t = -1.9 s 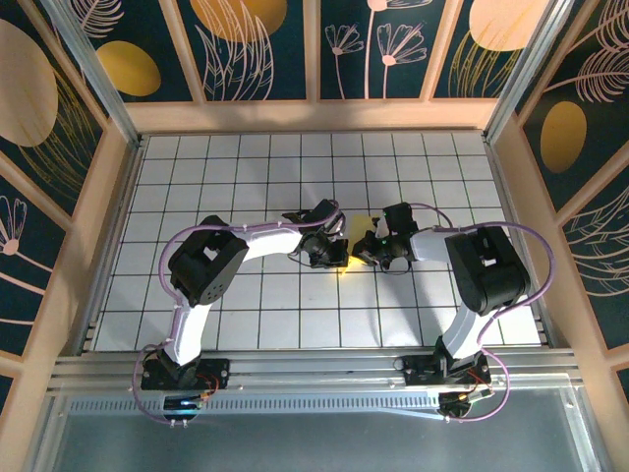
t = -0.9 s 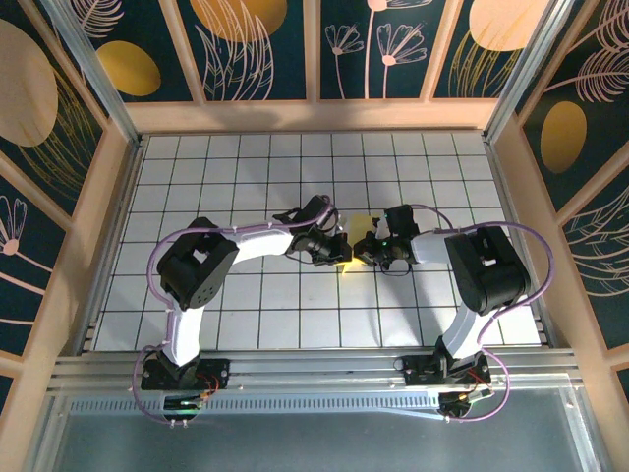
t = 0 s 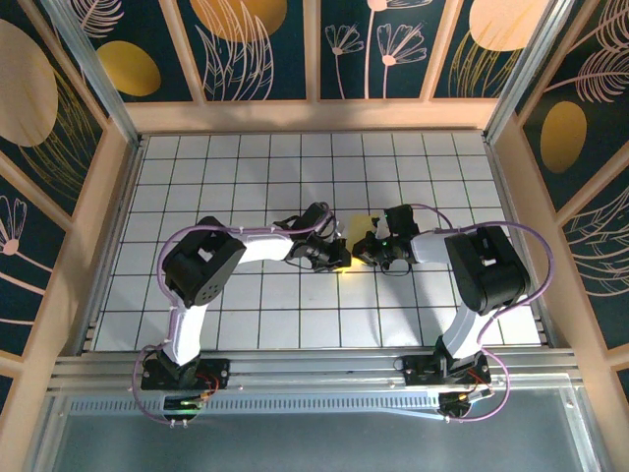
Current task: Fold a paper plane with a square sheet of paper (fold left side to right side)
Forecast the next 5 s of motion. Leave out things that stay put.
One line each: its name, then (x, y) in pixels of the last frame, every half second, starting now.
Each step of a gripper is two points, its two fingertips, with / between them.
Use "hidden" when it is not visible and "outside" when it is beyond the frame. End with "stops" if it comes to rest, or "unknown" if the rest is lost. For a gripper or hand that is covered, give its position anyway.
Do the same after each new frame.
yellow paper plane: (358, 238) (358, 238) (358, 238) (358, 238) (358, 238) (358, 238) (355, 237) (340, 217) (331, 217) (324, 222) (320, 223)
robot's left gripper: (350, 266)/(350, 266) (347, 268)/(347, 268) (333, 282)/(333, 282) (313, 239)/(318, 237) (275, 226)/(288, 220) (270, 228)/(284, 223) (266, 228)/(281, 221) (252, 223)/(266, 211) (286, 222)/(294, 215) (306, 225)/(313, 220) (306, 226)/(311, 223)
robot's right gripper: (351, 257)/(352, 257) (351, 257)/(351, 257) (350, 255)/(350, 255) (349, 221)/(365, 228) (345, 225)/(368, 229) (350, 229)/(366, 230) (360, 229)/(362, 229) (350, 208)/(350, 208) (337, 215)/(337, 215) (334, 216)/(334, 216) (330, 216)/(330, 216)

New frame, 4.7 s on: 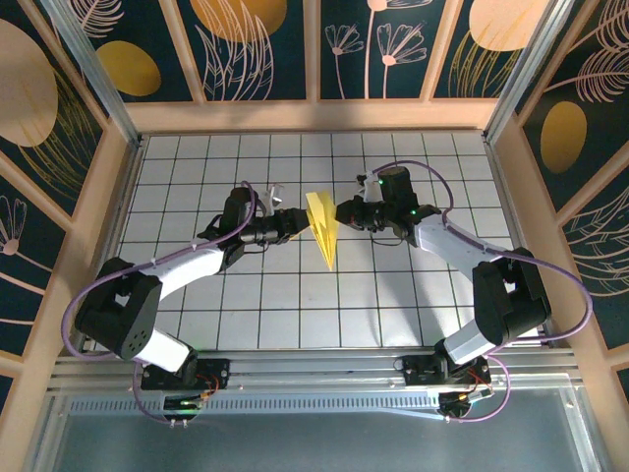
yellow paper plane: (323, 223) (318, 223) (317, 229) (320, 233) (323, 235) (324, 236) (324, 237) (324, 239) (324, 242) stops
robot's left gripper: (306, 225)/(312, 221) (306, 226)/(310, 224) (306, 227)/(306, 227) (310, 232)/(310, 232) (314, 233)/(314, 233) (315, 234)/(315, 234) (315, 234)/(315, 234) (315, 236)/(316, 236) (315, 240)/(315, 240) stops
robot's right gripper: (333, 216)/(333, 216) (328, 216)/(328, 216) (331, 220)/(331, 220) (335, 224)/(345, 227) (319, 245)/(334, 247) (316, 251)/(331, 252) (322, 251)/(333, 251) (326, 255)/(331, 254) (323, 256)/(329, 256) (323, 258)/(328, 258) (322, 261)/(327, 261)

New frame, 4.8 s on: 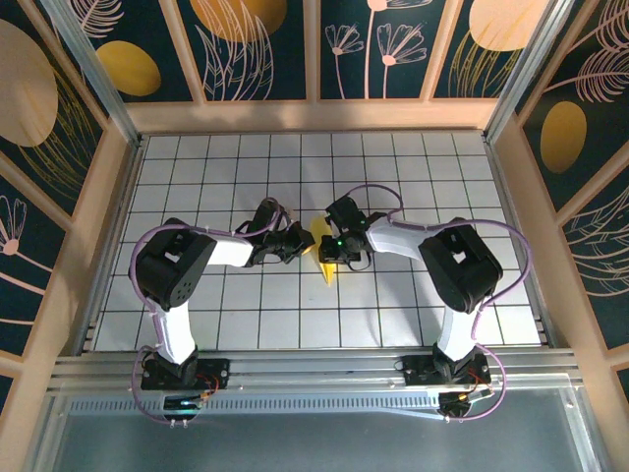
yellow paper plane: (324, 246) (324, 243) (324, 234) (324, 215) (325, 196) (324, 189) (323, 193) (323, 196) stops
robot's left gripper: (314, 243)/(314, 243) (313, 245)/(315, 244) (289, 215)/(300, 208) (223, 220)/(246, 207) (199, 234)/(226, 218) (197, 242)/(225, 227) (199, 243)/(227, 228) stops
robot's right gripper: (323, 260)/(328, 260) (324, 260)/(326, 260) (324, 245)/(324, 245) (330, 203)/(330, 203) (328, 196)/(328, 196) (325, 197)/(325, 197) (324, 203)/(324, 203) (324, 206)/(325, 206) (322, 208)/(327, 208) stops

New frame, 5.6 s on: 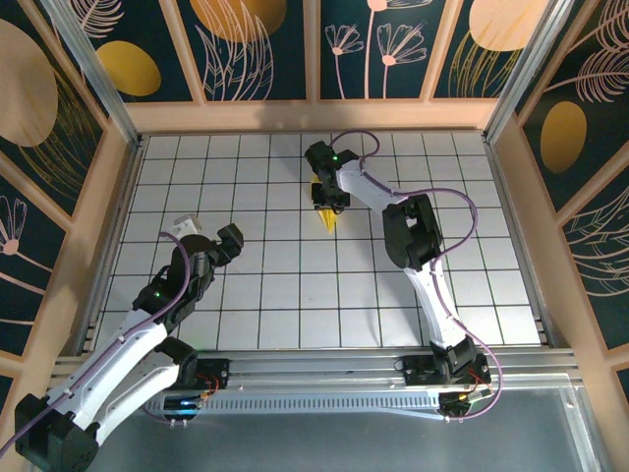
robot's left gripper: (201, 244)/(231, 228) (202, 243)/(231, 228) (202, 243)/(231, 228) (202, 241)/(232, 226) (200, 232)/(231, 216) (176, 218)/(209, 199) (163, 216)/(198, 197) (161, 218)/(197, 199) (160, 218)/(197, 200) (161, 223)/(199, 210) (158, 222)/(195, 212)
robot's right gripper: (323, 208)/(333, 209) (321, 212)/(330, 213) (320, 212)/(327, 212) (318, 208)/(328, 208) (325, 193)/(349, 193) (388, 193)/(423, 199) (425, 204)/(460, 215) (436, 219)/(469, 232) (427, 213)/(459, 220) stops

